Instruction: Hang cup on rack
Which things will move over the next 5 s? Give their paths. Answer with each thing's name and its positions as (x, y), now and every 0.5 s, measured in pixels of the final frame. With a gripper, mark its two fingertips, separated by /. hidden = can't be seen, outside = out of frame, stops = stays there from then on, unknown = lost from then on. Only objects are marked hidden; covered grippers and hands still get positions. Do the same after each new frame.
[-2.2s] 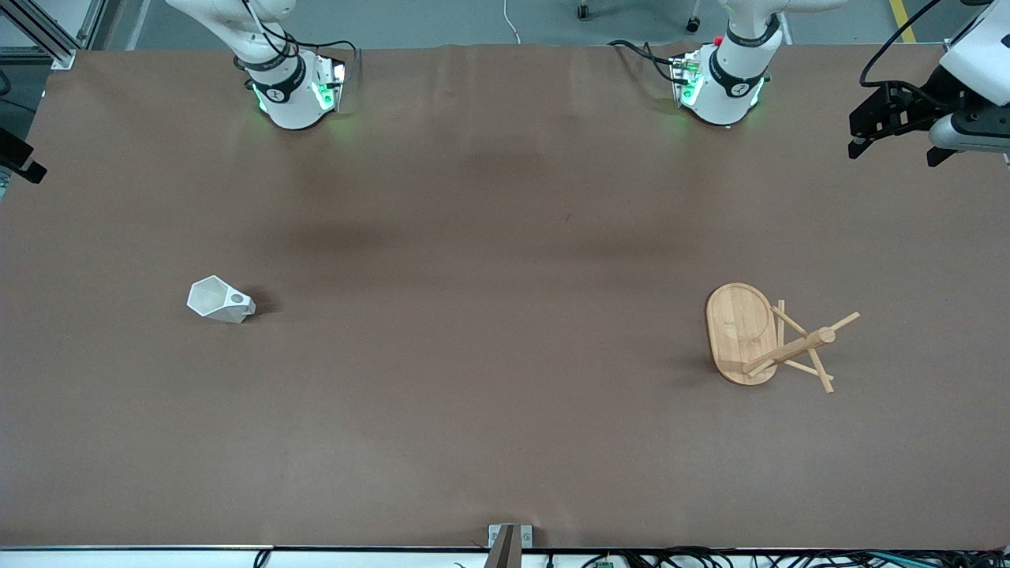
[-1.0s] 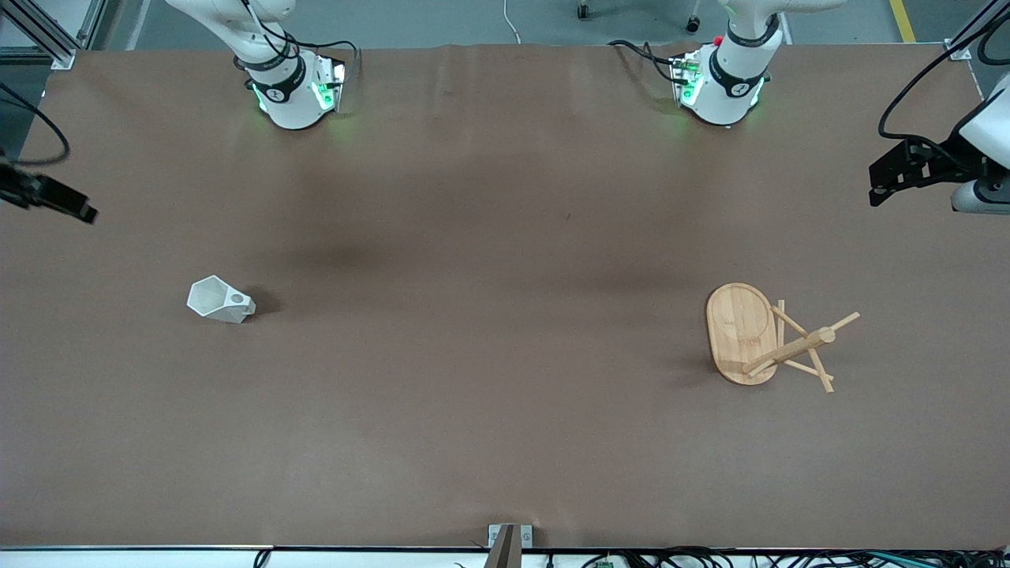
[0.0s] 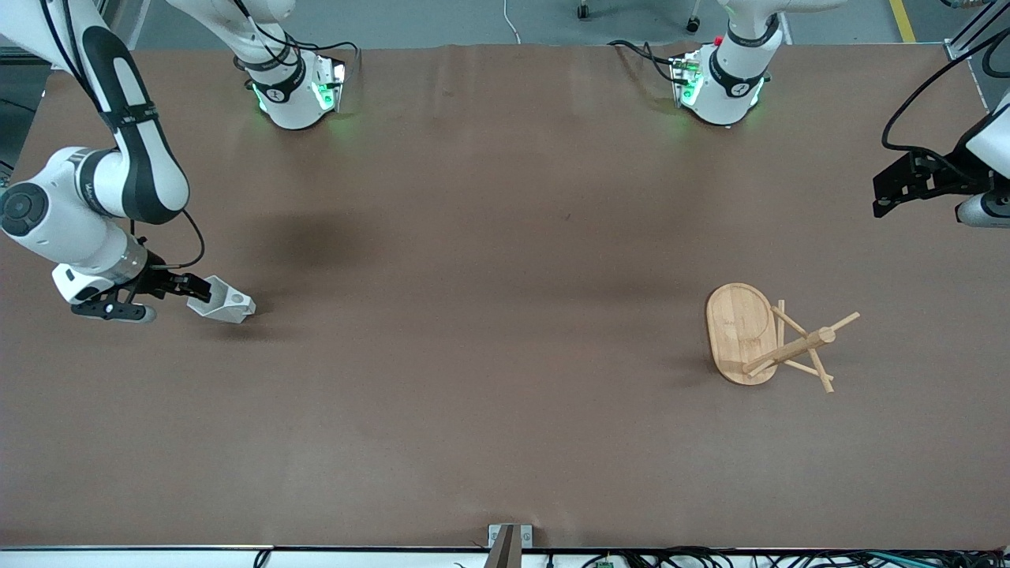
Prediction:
white faceted cup: (221, 300) (221, 300) (220, 299) (219, 297) (241, 289) (332, 277) (409, 245) (457, 225) (472, 219) (483, 204) (484, 202)
robot's left gripper: (880, 212)/(956, 215) (885, 213)/(961, 216) (884, 214)/(961, 217) (879, 212)/(955, 216) (849, 204)/(922, 211) (702, 192)/(762, 219) (577, 142)/(620, 188) (505, 129)/(535, 181) (491, 146)/(512, 199) (488, 170)/(506, 223) (493, 174)/(508, 225)
robot's right gripper: (161, 294)/(203, 297) (182, 299)/(219, 302) (201, 302)/(208, 302) (193, 300)/(195, 300) (222, 294)/(223, 294) (325, 283)/(326, 283) (414, 247)/(415, 246) (465, 226)/(465, 225) (471, 223)/(471, 222) (486, 205)/(486, 205) (486, 204)/(486, 204)

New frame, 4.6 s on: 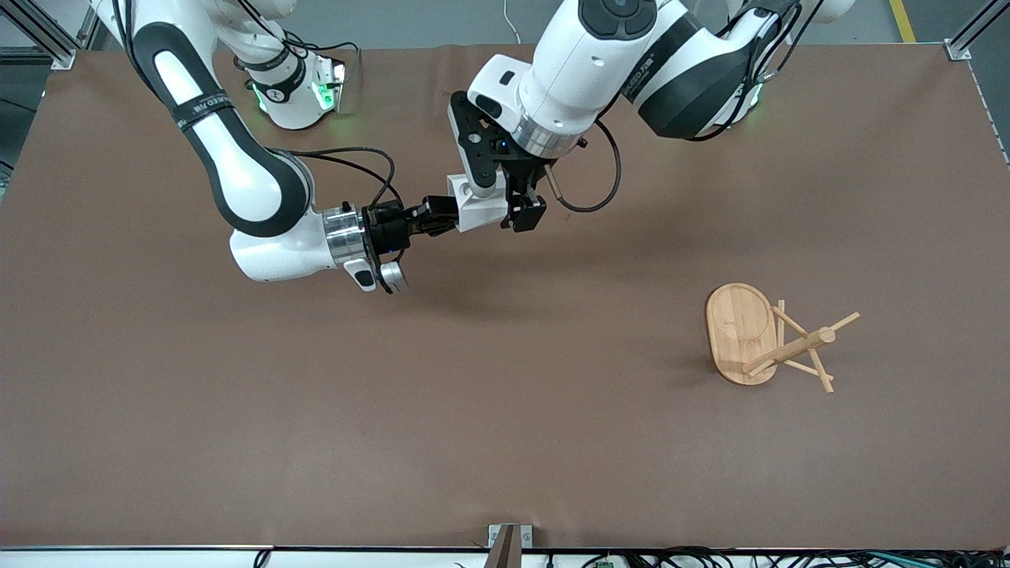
white faceted cup: (484, 202) (484, 202) (488, 200) (492, 199) (497, 211) (536, 242) (586, 279) (662, 302) (714, 304) (727, 308) (755, 310)
robot's left gripper: (489, 171)/(506, 224) (495, 173)/(510, 223) (504, 176)/(515, 214) (508, 177)/(520, 215) (514, 184)/(531, 221) (537, 206)/(565, 237) (585, 241)/(622, 263) (648, 265)/(687, 279) (697, 279)/(734, 287) (711, 278)/(745, 289) (740, 279)/(774, 292)
robot's right gripper: (486, 204)/(487, 204) (486, 204)/(486, 204) (487, 203)/(487, 202) (487, 203)/(488, 199) (453, 228)/(455, 211) (350, 279)/(363, 269) (223, 297)/(257, 291) (96, 278)/(154, 275) (38, 218)/(101, 227) outside/(39, 202) outside/(41, 203)

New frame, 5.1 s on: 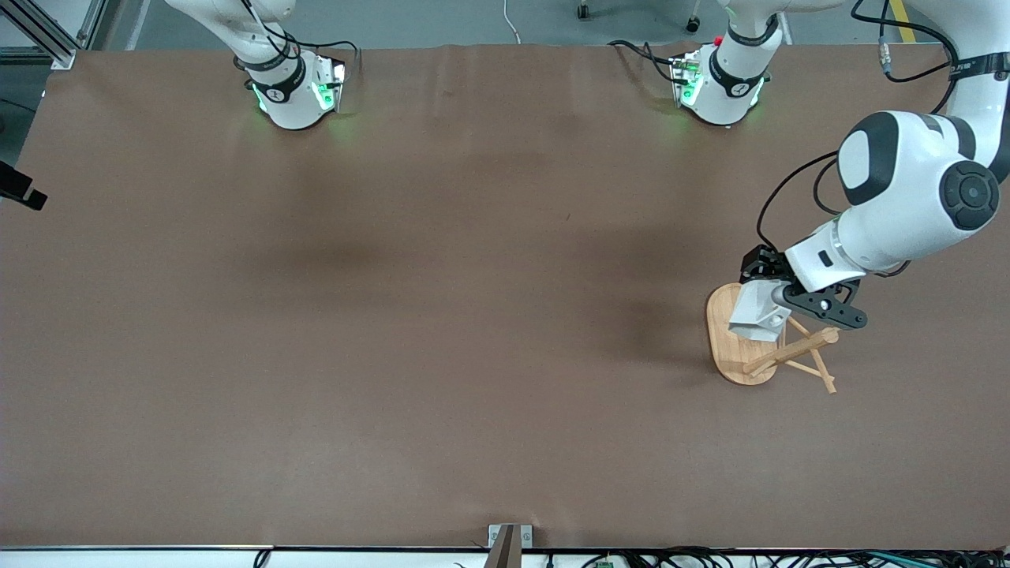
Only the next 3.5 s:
white faceted cup: (759, 311) (770, 314) (772, 329) (773, 338) stops
robot's left gripper: (745, 280)/(779, 293) (756, 283)/(790, 296) (762, 293)/(799, 308) (781, 298)/(831, 312) (835, 278)/(898, 285) (884, 225)/(955, 230) (877, 197)/(947, 200) (853, 181)/(922, 182)

